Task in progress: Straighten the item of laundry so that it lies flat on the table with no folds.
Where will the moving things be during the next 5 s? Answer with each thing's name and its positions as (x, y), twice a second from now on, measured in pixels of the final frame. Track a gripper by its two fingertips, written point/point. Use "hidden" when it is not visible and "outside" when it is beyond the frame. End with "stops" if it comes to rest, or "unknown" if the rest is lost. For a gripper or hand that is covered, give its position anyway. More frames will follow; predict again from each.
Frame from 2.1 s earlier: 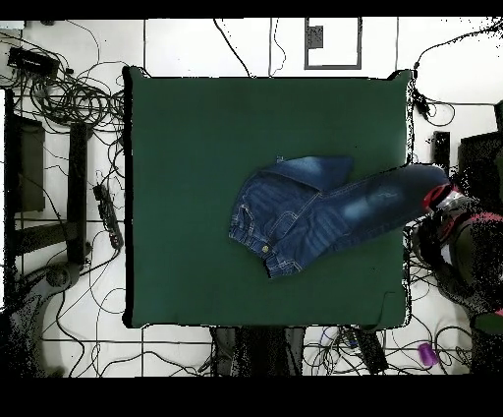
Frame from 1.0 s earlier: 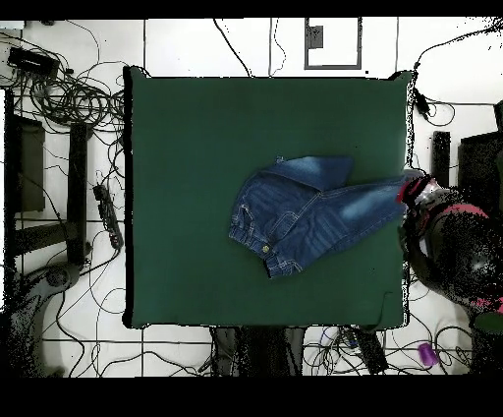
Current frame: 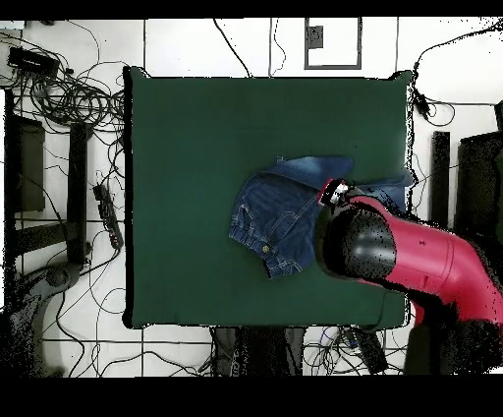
gripper: (346, 183)/(364, 193) (331, 193)/(346, 204) (321, 200)/(334, 212) (315, 190)/(328, 202) (315, 170)/(327, 183) (341, 155)/(351, 169) (324, 146)/(328, 165) (295, 151)/(294, 170) (298, 163)/(296, 182) (293, 181)/(291, 198) (293, 193)/(290, 209)

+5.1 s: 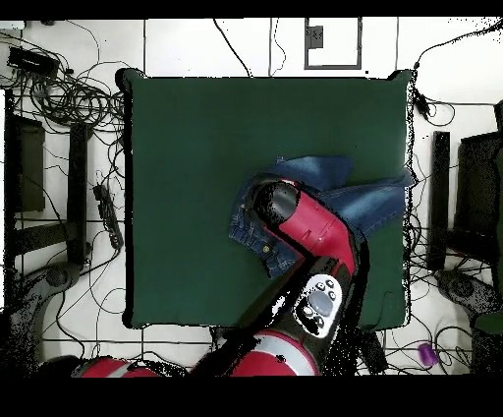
gripper: (294, 193)/(291, 208) (301, 188)/(298, 203) (315, 175)/(313, 190) (316, 165)/(313, 181) (323, 150)/(320, 167) (349, 141)/(341, 157) (342, 138)/(335, 154) (320, 136)/(314, 152) (300, 143)/(295, 159) (283, 150)/(279, 166) (273, 152)/(269, 169)

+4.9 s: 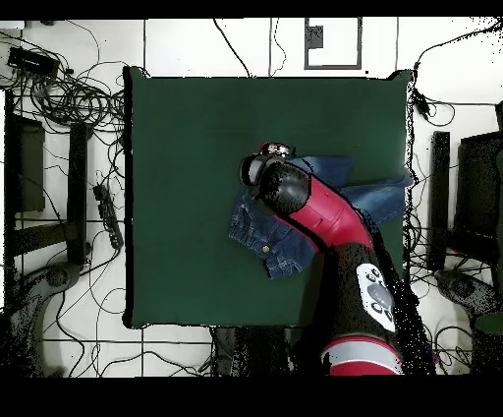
gripper: (274, 152)/(270, 168) (274, 160)/(271, 176) (282, 170)/(280, 186) (290, 180)/(288, 196) (305, 193)/(303, 208) (319, 190)/(318, 206) (331, 165)/(331, 181) (364, 167)/(358, 183) (369, 169)/(363, 184) (336, 154)/(331, 170) (318, 151)/(314, 167)

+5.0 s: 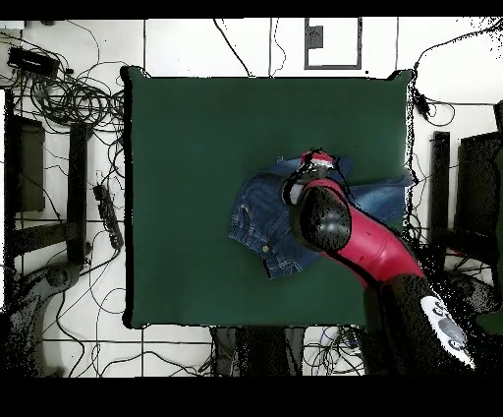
gripper: (318, 151)/(314, 167) (296, 151)/(294, 167) (293, 155)/(291, 170) (301, 156)/(299, 172) (310, 158)/(307, 173) (314, 158)/(312, 173) (319, 158)/(316, 174) (326, 156)/(324, 171) (325, 156)/(323, 172) (325, 158)/(323, 170) (326, 165)/(326, 165)

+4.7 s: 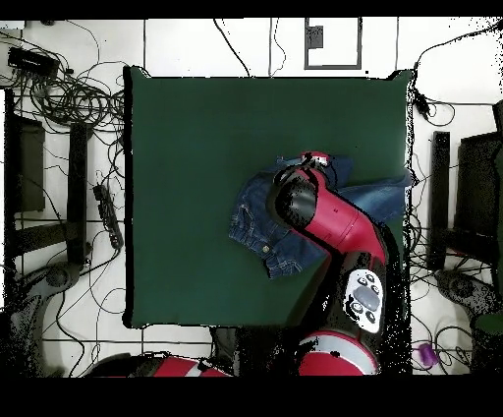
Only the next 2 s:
gripper: (325, 163)/(324, 165) (324, 166)/(324, 166) (326, 154)/(323, 167) (323, 143)/(319, 160) (318, 141)/(312, 156)

